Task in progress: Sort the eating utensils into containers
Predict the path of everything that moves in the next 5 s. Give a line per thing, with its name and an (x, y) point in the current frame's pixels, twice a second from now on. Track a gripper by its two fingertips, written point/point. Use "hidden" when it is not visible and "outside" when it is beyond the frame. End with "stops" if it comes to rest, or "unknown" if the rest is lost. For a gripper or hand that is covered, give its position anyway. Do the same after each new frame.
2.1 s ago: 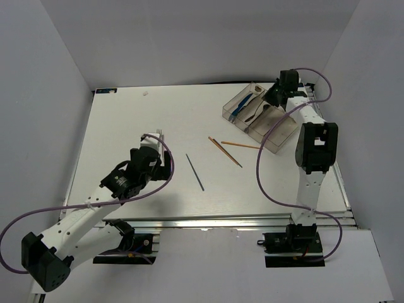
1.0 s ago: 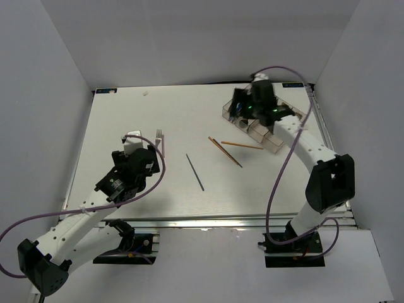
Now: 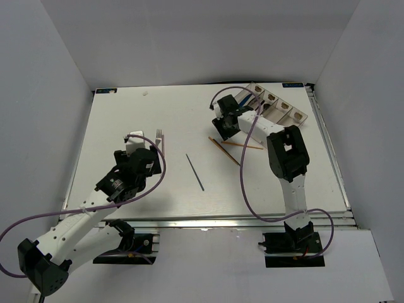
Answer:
orange chopstick: (242, 145) (243, 146) (242, 146) (242, 145) (236, 146) (240, 135) (276, 117) (271, 115) (272, 125) (273, 128) (273, 128)
robot's right gripper: (224, 139)/(230, 135) (226, 142)/(233, 137) (230, 144)/(236, 139) (227, 145)/(231, 142) (225, 137)/(225, 137) (233, 118)/(233, 118) (286, 103)/(286, 103) (281, 104)/(281, 104) (279, 105)/(282, 109) (256, 106)/(263, 108) (222, 145)/(226, 143)

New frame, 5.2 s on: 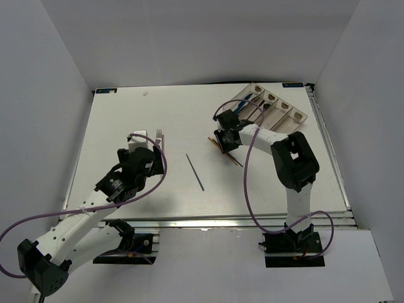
dark blue chopstick: (228, 153) (228, 153) (228, 153) (228, 153) (227, 152) (245, 139) (278, 117) (276, 116) (271, 126) stops
robot's right gripper: (223, 151)/(227, 150) (221, 150)/(226, 148) (222, 148)/(226, 146) (221, 147)/(225, 145) (223, 145)/(223, 145) (252, 117)/(252, 117) (284, 111)/(284, 111) (281, 109)/(282, 110) (277, 107)/(281, 111) (203, 132)/(220, 130) (209, 143)/(214, 141)

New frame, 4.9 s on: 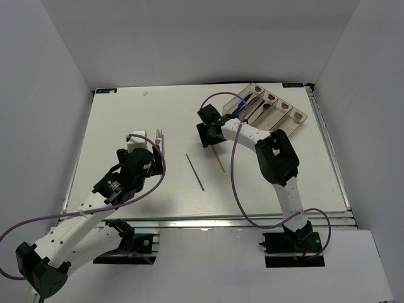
orange chopstick: (216, 155) (216, 155) (229, 149) (272, 120) (275, 115) (272, 126) stops
dark blue chopstick: (195, 172) (195, 172) (195, 172) (195, 172) (195, 172) (195, 172) (195, 172) (196, 172) (196, 172) (200, 166) (225, 132)
robot's right gripper: (208, 145)/(218, 142) (211, 142)/(211, 142) (225, 136)/(225, 136) (277, 113)/(277, 113) (283, 107)/(283, 107) (279, 107)/(283, 113) (242, 98)/(259, 104) (193, 171)/(204, 166) (200, 183)/(204, 180) (202, 183)/(202, 183) (227, 143)/(227, 143)

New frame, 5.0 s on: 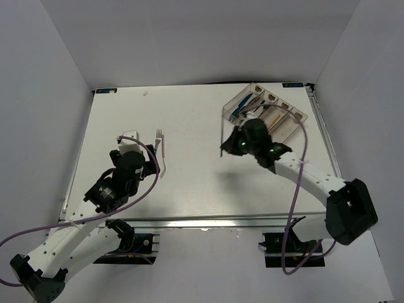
dark blue chopstick: (222, 134) (262, 107) (271, 109) (274, 116) (268, 124) stops
fork with dark green handle: (155, 151) (155, 151) (155, 151) (155, 151) (155, 151) (155, 151) (155, 151) (155, 151) (159, 150) (168, 147) (191, 149)
robot's left gripper: (132, 160)/(154, 157) (132, 160)/(155, 157) (132, 161)/(155, 158) (132, 161)/(155, 158) (133, 161)/(156, 158) (131, 162)/(154, 159) (141, 160)/(160, 157) (143, 164)/(158, 160) (150, 160)/(152, 159) (158, 161)/(160, 160) (196, 161)/(198, 160)
robot's right gripper: (222, 147)/(222, 147) (261, 111)/(261, 111) (264, 120)/(264, 120) (266, 123)/(266, 123) (264, 121)/(266, 125) (247, 134)/(264, 138) (236, 169)/(250, 171) (235, 170)/(249, 169) (235, 171)/(247, 170) (223, 181)/(231, 177) (201, 179)/(213, 175)

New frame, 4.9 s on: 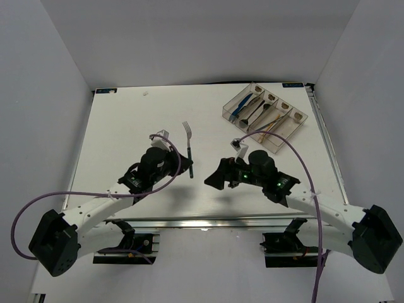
fork with dark green handle: (189, 150) (200, 149) (201, 148) (227, 139) (246, 137) (264, 136) (282, 134) stops
fork with pink handle: (164, 156) hidden hidden (164, 156) (164, 156) (164, 156) (164, 156) (164, 156) (164, 156) (168, 157) (185, 161)
robot's left gripper: (190, 161)/(192, 161) (204, 163)/(205, 162) (205, 162)/(207, 161) (171, 145)/(190, 138) (137, 164)/(159, 159) (140, 166)/(161, 161) (140, 166)/(161, 161) (147, 161)/(169, 156) (151, 152)/(169, 147) (157, 159)/(169, 156) (168, 163)/(168, 163)
robot's right gripper: (205, 180)/(216, 176) (201, 175)/(208, 173) (203, 173)/(204, 173) (223, 165)/(224, 165) (273, 138)/(274, 139) (280, 137)/(280, 137) (276, 134)/(282, 139) (264, 114)/(282, 121) (247, 148)/(262, 152) (243, 162)/(258, 164) (236, 163)/(249, 165)

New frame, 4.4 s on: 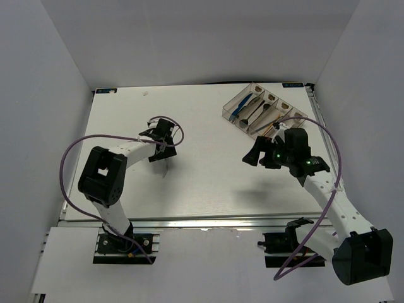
fork with pink handle: (164, 156) (181, 160) (198, 163) (214, 166) (229, 160) (272, 126) (282, 123) (281, 126) stops
robot's left gripper: (156, 159)/(170, 155) (166, 158)/(166, 158) (199, 159)/(199, 159) (217, 162)/(217, 162) (205, 154)/(222, 154) (163, 160)/(184, 163) (158, 166)/(179, 169) (157, 166)/(178, 169) (135, 161)/(158, 158) (109, 145)/(133, 135) (98, 159)/(121, 148)
robot's right gripper: (243, 159)/(259, 161) (240, 162)/(254, 164) (222, 160)/(231, 163) (213, 143)/(224, 149) (225, 141)/(226, 141) (276, 110)/(277, 111) (293, 109)/(294, 110) (288, 106)/(301, 117) (286, 97)/(304, 107) (270, 138)/(292, 137) (276, 156)/(298, 153)

